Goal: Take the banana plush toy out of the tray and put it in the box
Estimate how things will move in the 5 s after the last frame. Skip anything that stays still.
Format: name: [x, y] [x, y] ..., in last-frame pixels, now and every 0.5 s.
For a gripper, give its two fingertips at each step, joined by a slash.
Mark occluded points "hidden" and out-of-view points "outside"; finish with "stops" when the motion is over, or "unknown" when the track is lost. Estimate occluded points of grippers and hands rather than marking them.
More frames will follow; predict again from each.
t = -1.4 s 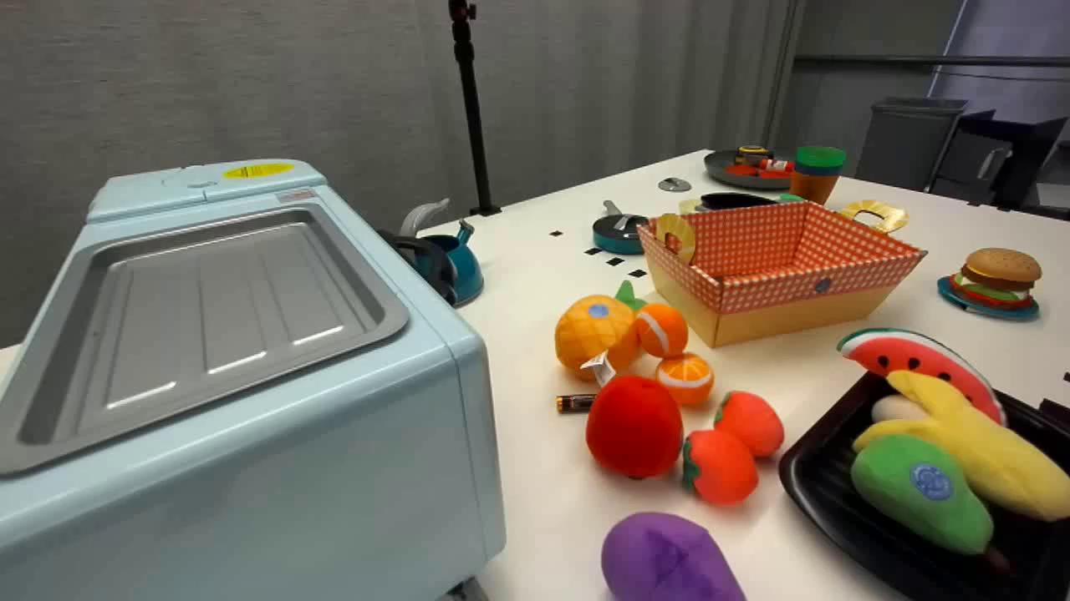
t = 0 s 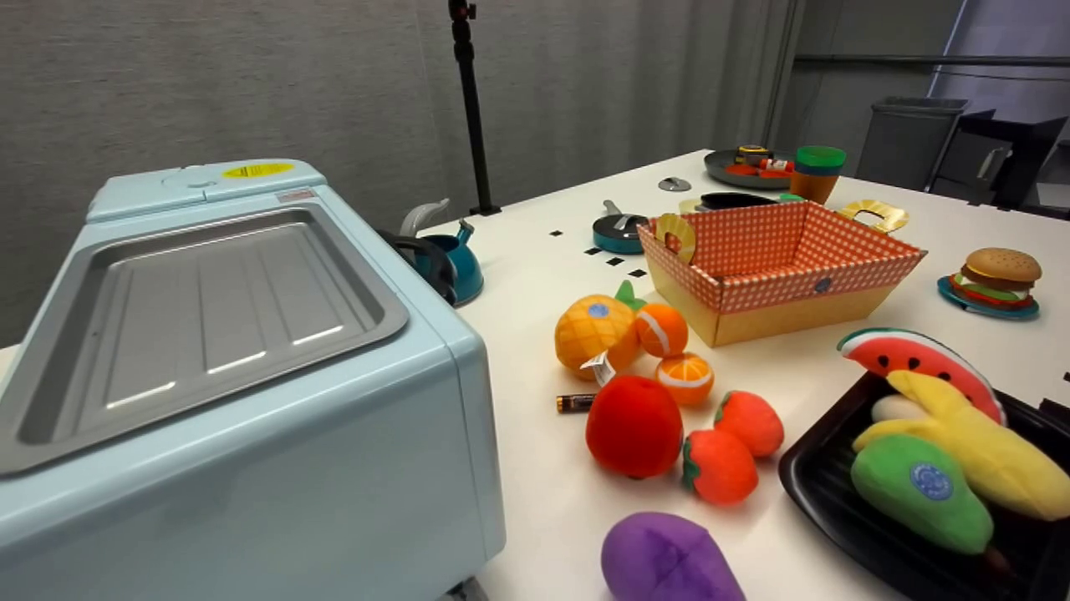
yellow banana plush toy: [973, 447] [973, 447] [973, 447] [973, 447] [973, 447] [973, 448] [973, 447] [996, 424] [988, 271] [915, 217] [833, 178]
green pear plush toy: [921, 492] [921, 492] [921, 492] [921, 492] [921, 492] [917, 491] [881, 477] stops
black robot gripper: outside outside outside outside outside [995, 522]/[1026, 446] [945, 494]/[979, 448] [1005, 472]/[1023, 439] [1008, 315]/[1026, 286] [922, 249]/[946, 227] [824, 198]/[854, 182]

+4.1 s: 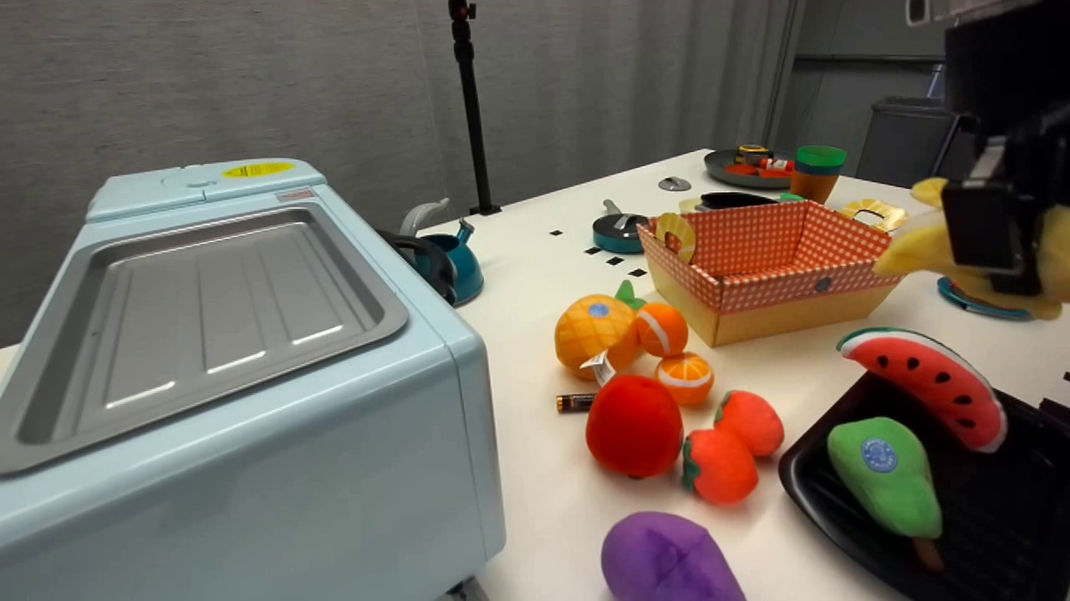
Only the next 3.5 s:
yellow banana plush toy: [986, 250] [904, 211] [822, 173] [792, 189] [797, 242] [799, 270] stops
black robot gripper: [1008, 294]/[1027, 265] [909, 242]/[934, 221] [810, 191]/[841, 176] [760, 175]/[804, 158] [742, 183]/[804, 156] [725, 191]/[797, 160] stops

